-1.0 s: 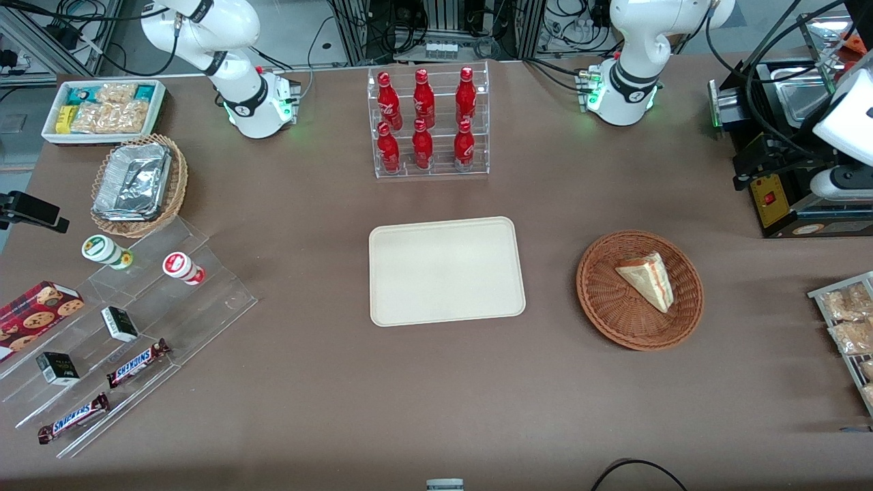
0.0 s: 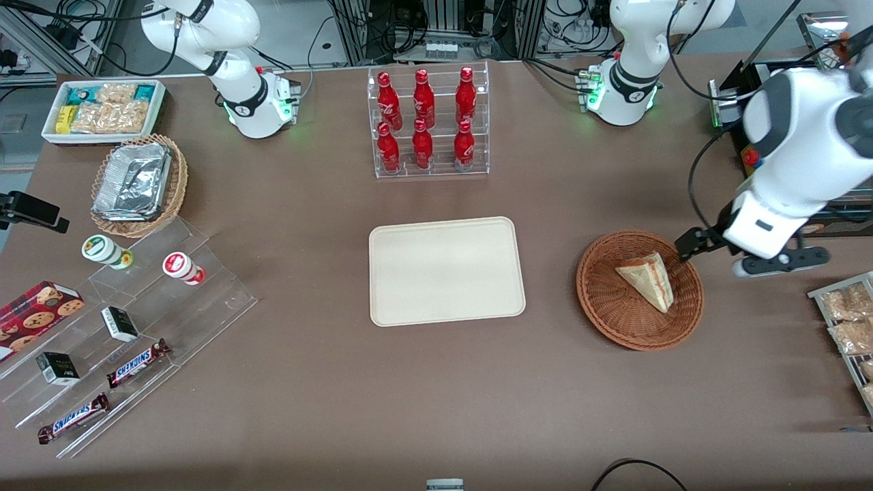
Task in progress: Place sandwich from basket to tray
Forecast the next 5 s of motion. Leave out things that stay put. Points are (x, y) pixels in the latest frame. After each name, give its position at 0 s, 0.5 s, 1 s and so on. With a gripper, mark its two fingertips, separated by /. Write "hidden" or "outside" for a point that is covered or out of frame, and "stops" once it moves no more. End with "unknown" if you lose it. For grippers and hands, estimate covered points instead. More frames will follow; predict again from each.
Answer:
triangular sandwich: (649, 280) (649, 280) (649, 281) (649, 283) (644, 279) (537, 279) (479, 272) (448, 261) (441, 259) stops
gripper: (683, 258)/(729, 251) (651, 270)/(684, 253) (640, 276)/(668, 255) (638, 281)/(655, 263) (650, 268)/(657, 262) (542, 247)/(549, 245) (447, 251)/(454, 250) (439, 248)/(445, 247) (429, 251)/(460, 247) (499, 240)/(543, 224) (643, 212)/(696, 197)

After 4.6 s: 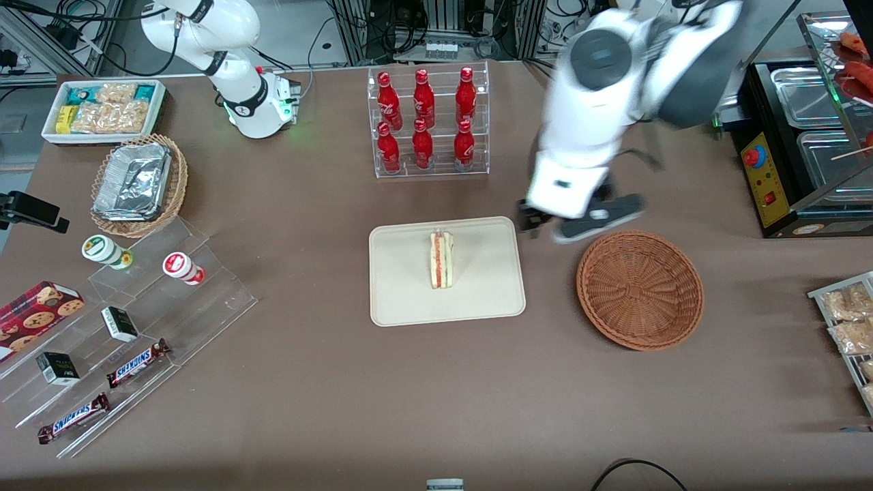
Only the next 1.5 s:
gripper: (532, 235)/(578, 217) (678, 204)/(732, 191) (733, 183)/(791, 174) (725, 181)/(783, 174)

